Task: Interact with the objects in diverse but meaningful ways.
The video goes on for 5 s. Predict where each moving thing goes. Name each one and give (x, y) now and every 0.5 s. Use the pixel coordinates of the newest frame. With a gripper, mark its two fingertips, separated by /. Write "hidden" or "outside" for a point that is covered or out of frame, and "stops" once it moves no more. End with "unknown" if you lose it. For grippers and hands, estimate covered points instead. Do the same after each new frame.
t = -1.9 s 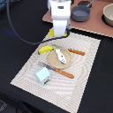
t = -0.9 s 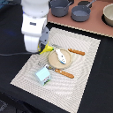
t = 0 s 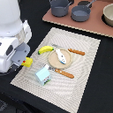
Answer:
yellow butter box: (22, 60) (21, 65) (20, 70) (21, 73) stops
gripper: (18, 61)/(21, 55) (15, 65)/(19, 59) (16, 70)/(20, 65) (15, 75)/(22, 66) (18, 73)/(28, 59) (32, 64)/(36, 51) (35, 58)/(37, 45) (39, 52)/(40, 40) (43, 49)/(43, 38) (43, 50)/(43, 38) (41, 52)/(42, 41)

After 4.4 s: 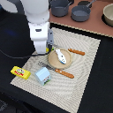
yellow toy banana: (46, 49) (46, 49) (46, 49) (46, 49) (46, 48) (46, 47) (45, 46) (41, 40) (50, 21) (62, 7) (65, 9)
gripper: (43, 49)/(43, 38) (41, 52)/(42, 40) (40, 53)/(41, 42) (41, 48)/(42, 45) (42, 47)/(42, 45) (43, 46)/(43, 44) (43, 46)/(41, 44) (38, 40)/(36, 39) (46, 21)/(44, 20) (60, 3)/(58, 2) (62, 8)/(60, 7)

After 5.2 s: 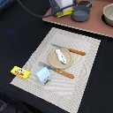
yellow toy banana: (65, 13) (67, 18) (67, 25) (67, 32) (66, 37) stops
gripper: (61, 12)/(60, 10) (63, 17)/(63, 15) (66, 24)/(67, 21) (65, 30)/(66, 28) (63, 36)/(64, 33) (66, 35)/(69, 26) (65, 32)/(73, 24) (59, 37)/(72, 32) (57, 40)/(72, 35) (55, 43)/(70, 39) (54, 48)/(69, 44)

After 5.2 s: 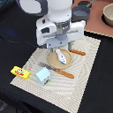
white and blue toy fish: (61, 57) (61, 57) (61, 57) (61, 57) (61, 57) (61, 57) (67, 51) (78, 28) (83, 14) (82, 9) (83, 3)
gripper: (53, 49)/(69, 46) (53, 51)/(69, 50) (54, 53)/(69, 53) (55, 53)/(70, 53) (57, 54)/(67, 54) (60, 54)/(64, 54) (65, 47)/(70, 47) (74, 26)/(78, 24) (80, 12)/(82, 10) (79, 10)/(79, 8) (82, 1)/outside

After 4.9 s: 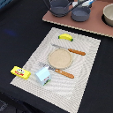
white and blue toy fish: (83, 4) (83, 0) (83, 1) (82, 1) (82, 1) (82, 2) (81, 5) (81, 15) (80, 15) stops
gripper: (81, 2)/(81, 0) outside outside (80, 1)/outside (79, 1)/outside (79, 2)/(78, 0) (79, 6)/(78, 4) (78, 10)/(77, 5) (83, 4)/outside outside outside

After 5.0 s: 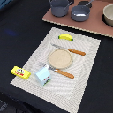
gray two-handled pot: (60, 7) (60, 7) (60, 7) (60, 7) (60, 7) (60, 7) (60, 7) (60, 7) (60, 7) (59, 7) (58, 6)
gripper: outside outside (73, 0)/outside (70, 3)/outside (67, 5)/outside (61, 10)/(59, 3) (58, 12)/(56, 5) (59, 11)/(57, 4) (58, 10)/(57, 5) (58, 8)/(58, 7) (58, 7)/(58, 7)

